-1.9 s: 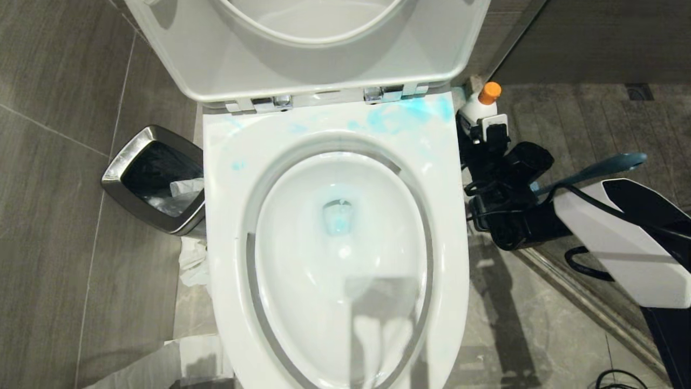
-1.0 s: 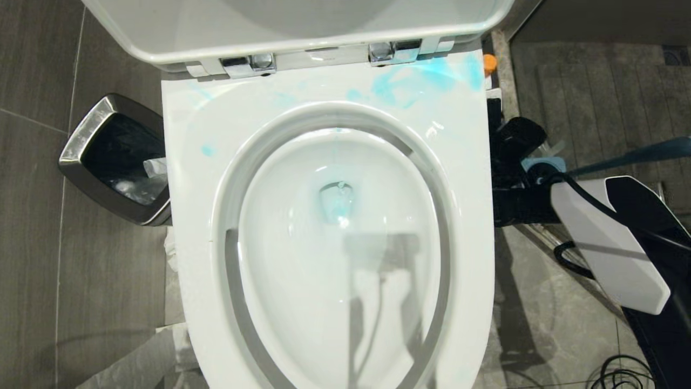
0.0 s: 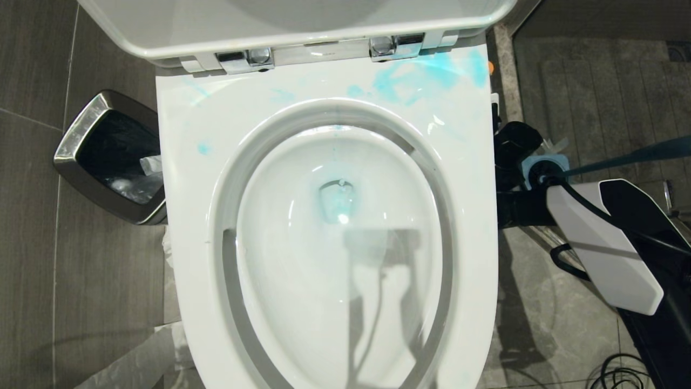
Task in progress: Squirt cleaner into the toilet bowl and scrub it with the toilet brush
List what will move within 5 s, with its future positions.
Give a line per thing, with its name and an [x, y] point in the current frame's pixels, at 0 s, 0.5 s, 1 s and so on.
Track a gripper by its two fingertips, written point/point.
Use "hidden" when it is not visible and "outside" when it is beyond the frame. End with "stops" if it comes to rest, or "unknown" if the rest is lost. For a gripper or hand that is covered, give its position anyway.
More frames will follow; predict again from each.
robot's right gripper: [447, 103]/[468, 100] [448, 104]/[469, 101] [449, 108]/[470, 105] [452, 107]/[473, 104] [449, 105]/[478, 101] [445, 111]/[485, 104] [461, 127]/[509, 117] [542, 116]/[561, 113] [553, 170]/[554, 169] [572, 255]/[582, 253] [584, 230]/[634, 228]

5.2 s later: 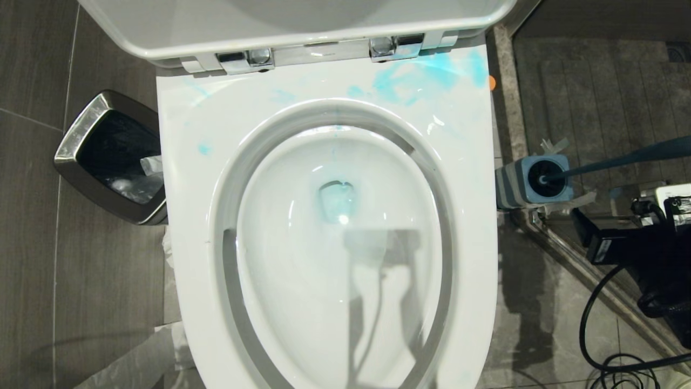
white cleaner bottle with orange cap: [475, 104] [475, 104] [475, 104] [475, 104] [475, 104] [475, 104] [475, 104] [475, 104] [475, 104] [470, 112] [457, 133]
toilet brush with blue handle: [612, 161] [612, 161] [612, 161] [609, 154] [608, 144] [618, 146] [649, 155] [670, 147] [678, 134] [673, 119] [630, 88]
robot's right gripper: [576, 215]/[633, 212] [561, 190]/[623, 180] [557, 161]/[623, 148] [578, 142]/[612, 135] [587, 132]/[601, 128] [613, 131]/[628, 128] [674, 111]/[689, 109] outside outside outside outside

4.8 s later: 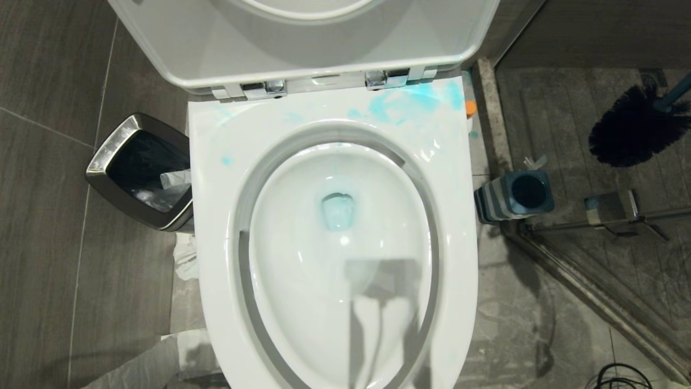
white cleaner bottle with orange cap: [462, 124] [449, 147] hidden hidden [441, 161] stops
toilet brush with blue handle: [661, 104] [585, 64] [460, 91] [365, 125] [326, 162] [324, 166] [317, 157] [310, 166] [304, 175] [308, 172] [319, 163]
robot's right gripper: outside outside outside [346, 86]/[358, 82] [313, 164]/[322, 160] [324, 162]/[332, 159] [307, 130]/[316, 127] [301, 143]/[309, 140] [299, 170]/[306, 167] [280, 145]/[290, 141] [297, 129]/[309, 125]

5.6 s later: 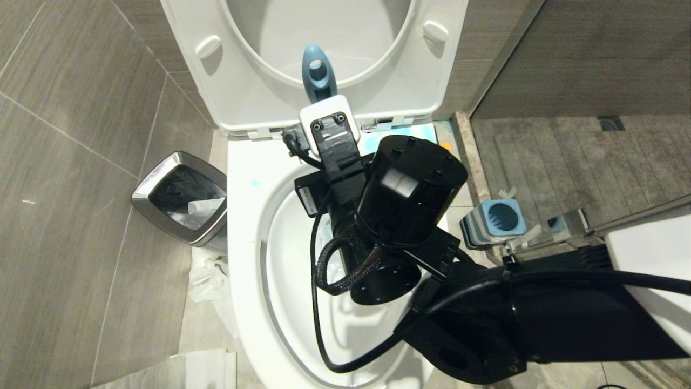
toilet brush with blue handle: [333, 151] [298, 163] [272, 197] [283, 238] [330, 232] [391, 190] [357, 163] [391, 142] [457, 121] [524, 101] [580, 128]
robot's right gripper: [327, 147]/[337, 144] [297, 146]/[307, 143] [263, 177]/[274, 174] [264, 239]/[276, 233] [334, 234]/[346, 228] [395, 182]/[406, 178] [346, 139]/[356, 137] [309, 155]/[320, 152] [353, 98]/[366, 94] [519, 39]/[535, 35] [569, 113]/[580, 111]

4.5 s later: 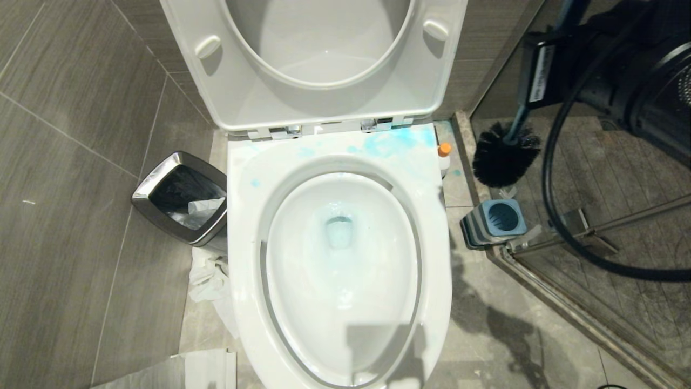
toilet brush with blue handle: [528, 99] [580, 129] [581, 152] [561, 164] [550, 166] [540, 168] [532, 166] [524, 163] [519, 168] [521, 181] [529, 196]
robot's right gripper: [531, 38]/[546, 34] [569, 117]/[581, 116] [572, 144]/[582, 143] [553, 154]/[561, 153] [540, 162]/[548, 161] [533, 158]/[540, 157] [527, 146]/[534, 146] [515, 147]/[522, 146] [511, 149]/[518, 149] [509, 173]/[515, 172] [509, 194]/[524, 192]

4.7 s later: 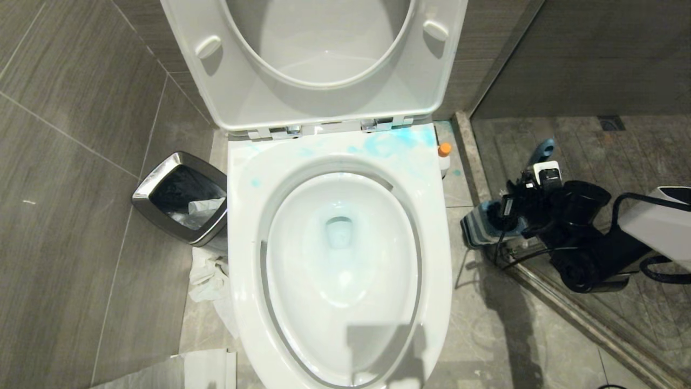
toilet brush with blue handle: [523, 188] [535, 202] stops
robot's right gripper: [510, 185]/[516, 184] [508, 196]/[535, 192] [519, 192]/[563, 187] [562, 149]/[628, 141] [625, 112]/[675, 103] outside outside outside outside outside outside

